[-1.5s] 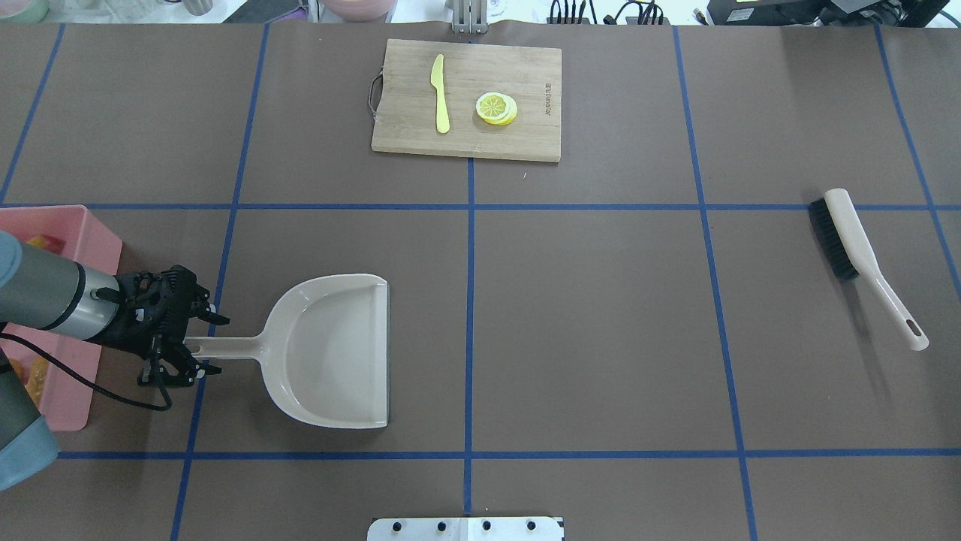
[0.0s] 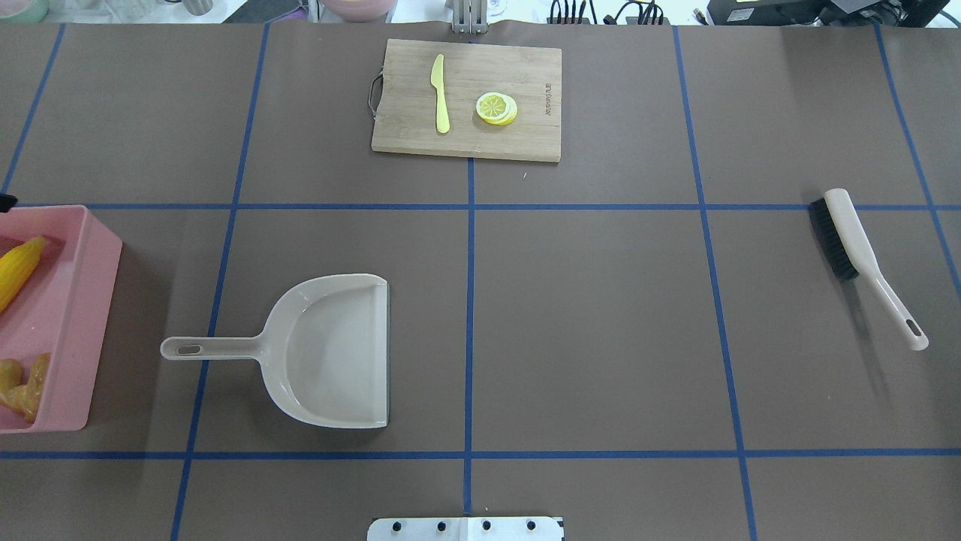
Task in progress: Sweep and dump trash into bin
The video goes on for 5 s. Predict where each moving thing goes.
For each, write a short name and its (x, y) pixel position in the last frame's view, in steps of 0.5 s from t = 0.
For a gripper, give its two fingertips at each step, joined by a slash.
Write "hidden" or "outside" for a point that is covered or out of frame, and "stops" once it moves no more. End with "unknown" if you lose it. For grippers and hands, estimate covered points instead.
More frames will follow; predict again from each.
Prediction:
robot's left gripper: outside/(14, 205) outside outside outside outside outside outside outside outside outside outside

